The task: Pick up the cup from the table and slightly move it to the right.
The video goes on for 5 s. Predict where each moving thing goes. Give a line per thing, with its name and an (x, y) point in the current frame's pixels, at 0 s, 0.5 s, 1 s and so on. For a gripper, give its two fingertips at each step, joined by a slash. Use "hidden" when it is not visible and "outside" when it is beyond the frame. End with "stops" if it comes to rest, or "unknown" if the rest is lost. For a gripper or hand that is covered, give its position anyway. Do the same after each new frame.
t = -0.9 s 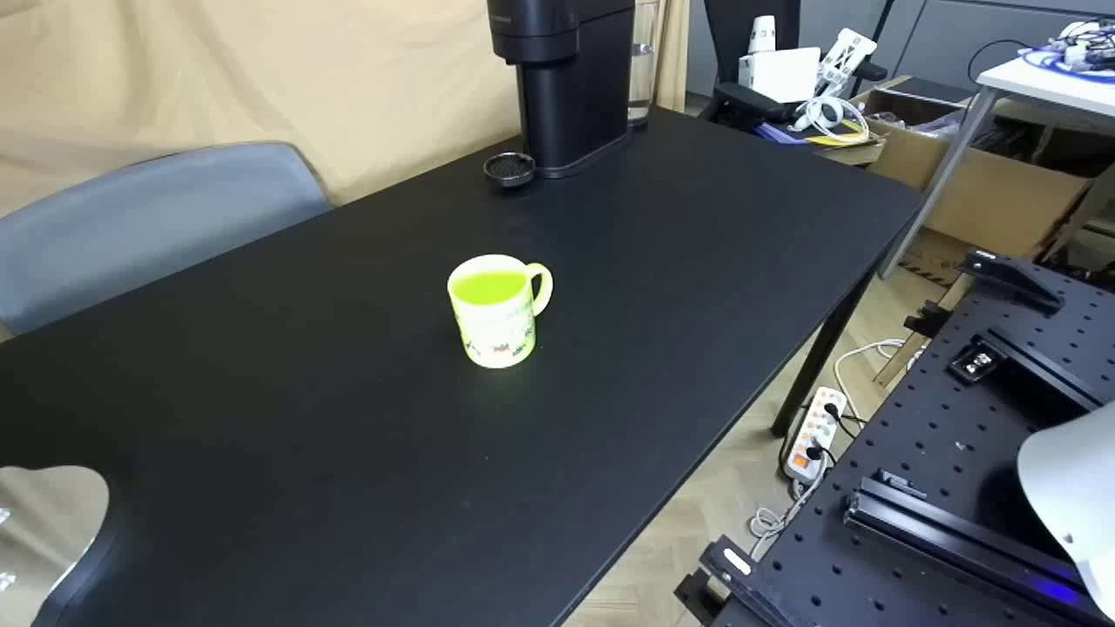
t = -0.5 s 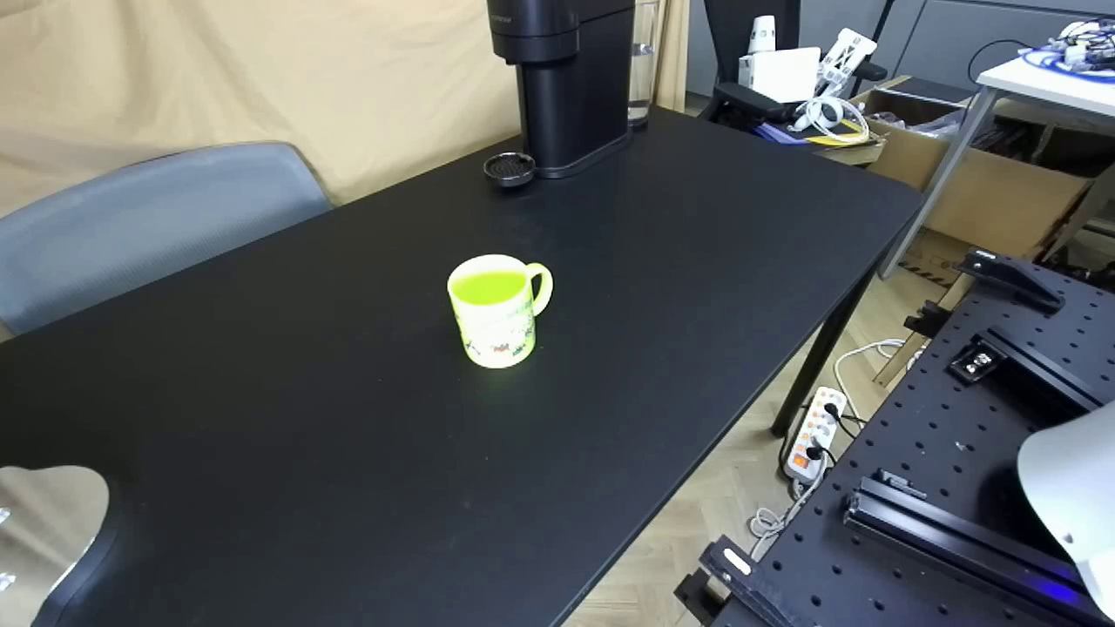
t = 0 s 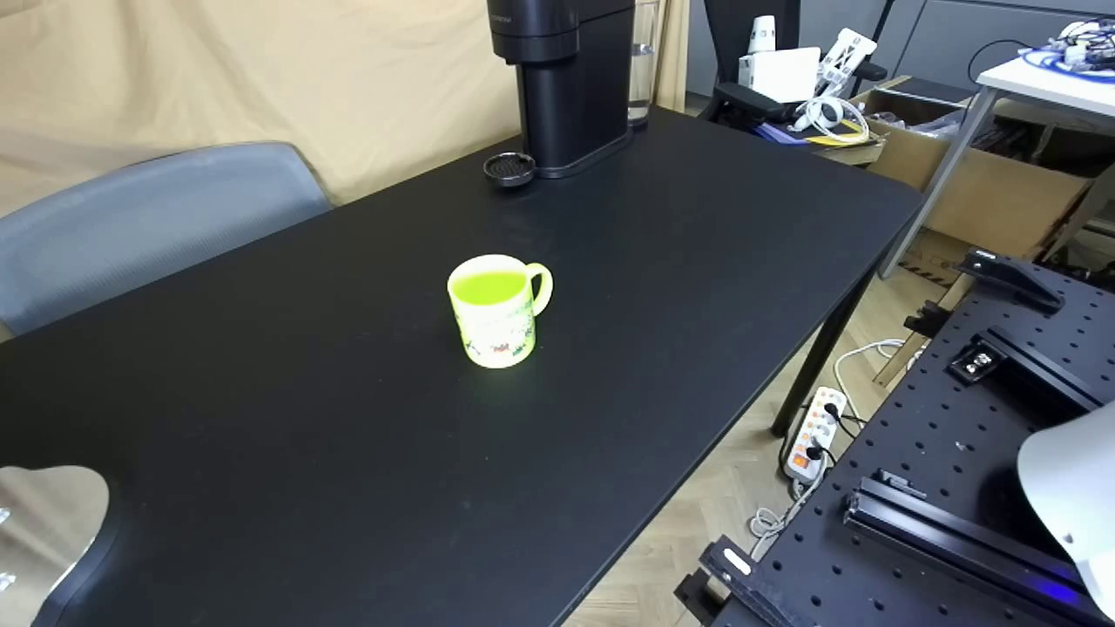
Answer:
gripper: outside outside (711, 58)/(683, 93) (648, 99)/(624, 141) (609, 115)/(586, 159) (493, 194)/(472, 239) (463, 221)/(444, 262) (465, 234)/(450, 273) (458, 227)/(445, 266) (472, 234)/(463, 274) (500, 254)/(499, 281)

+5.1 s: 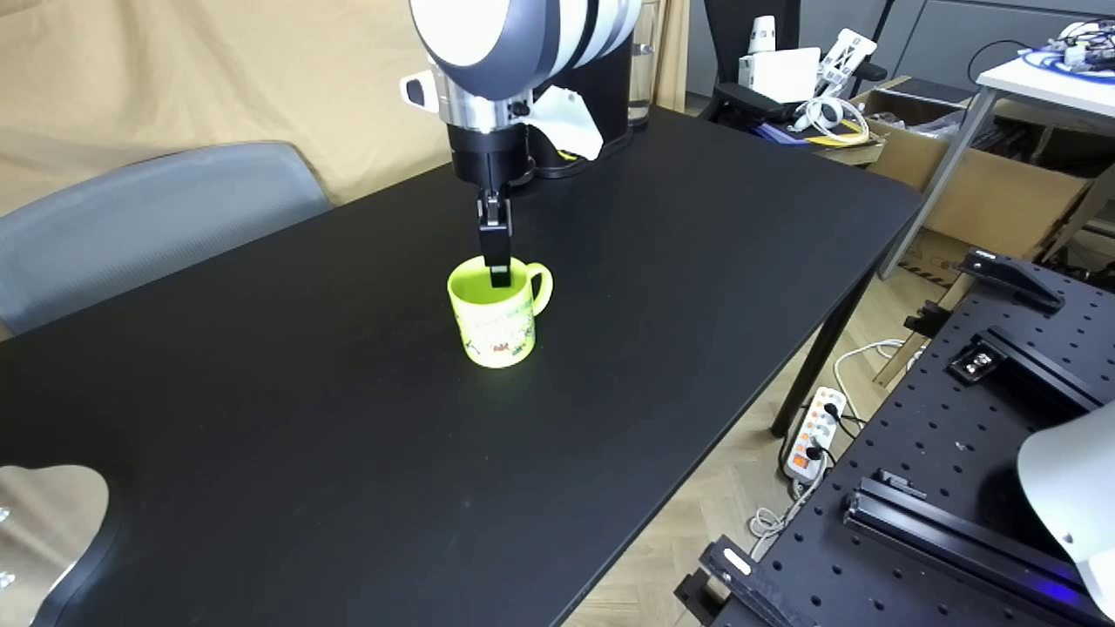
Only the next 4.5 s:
green patterned mug: (497, 310) (503, 312) (499, 276) (522, 212) (594, 195) (636, 222) (643, 247) (629, 260) stops
gripper: (501, 256)/(502, 281) (501, 284)/(502, 289) (496, 269)/(496, 273) (511, 177)/(511, 181) (598, 166)/(597, 170) (642, 203)/(641, 206) (645, 225)/(643, 229) (633, 235)/(630, 241) (634, 223)/(621, 247) (616, 192)/(591, 226)

